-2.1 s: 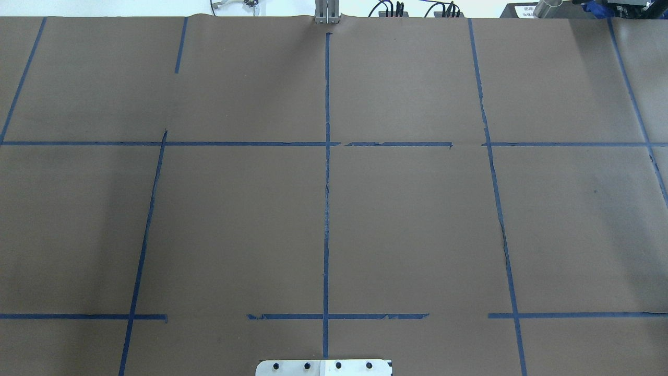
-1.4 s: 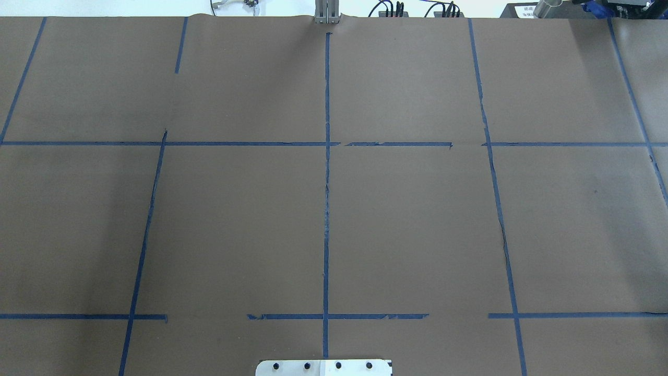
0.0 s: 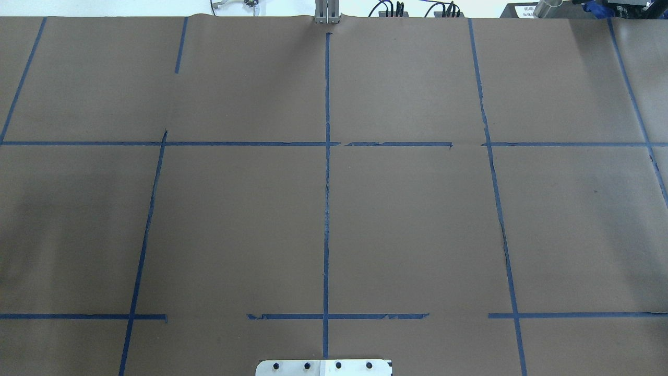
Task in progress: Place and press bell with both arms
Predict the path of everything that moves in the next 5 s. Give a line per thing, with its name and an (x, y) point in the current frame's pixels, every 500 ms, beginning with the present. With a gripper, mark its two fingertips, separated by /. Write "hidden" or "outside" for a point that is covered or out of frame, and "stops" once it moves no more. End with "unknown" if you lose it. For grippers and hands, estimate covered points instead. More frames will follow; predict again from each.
light blue bell: hidden hidden hidden hidden hidden hidden (18, 255) (152, 208) (258, 164) (290, 149) (311, 139)
robot's left gripper: outside outside outside outside outside outside (5, 258)/(32, 261) (139, 214)/(167, 211) (246, 170)/(274, 162) (302, 144)/(326, 135) (309, 140)/(334, 131)

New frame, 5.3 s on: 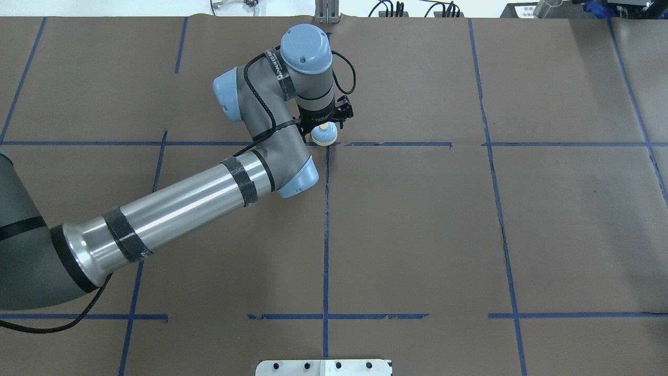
robot's left gripper: (305, 141)/(338, 128) (297, 126)/(332, 115) (228, 108)/(265, 100) (98, 108)/(135, 111) outside outside outside stops
robot's right gripper: outside outside outside (648, 156)/outside (521, 139)/(558, 132) (391, 133)/(432, 130) (315, 115)/(353, 116) (318, 116)/(324, 117) (323, 122)/(323, 122) (323, 128)/(323, 128) (313, 115)/(313, 115)

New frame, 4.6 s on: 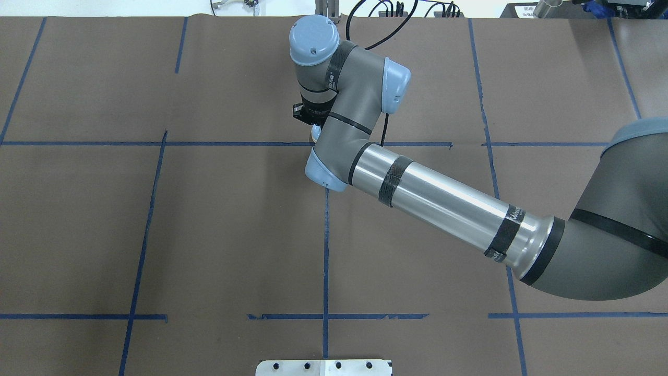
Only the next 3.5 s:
robot's right gripper: (323, 128)/(323, 128) (312, 111)/(312, 111) (345, 101)/(362, 103) (464, 114)/(502, 108) (613, 150)/(649, 136) outside outside outside

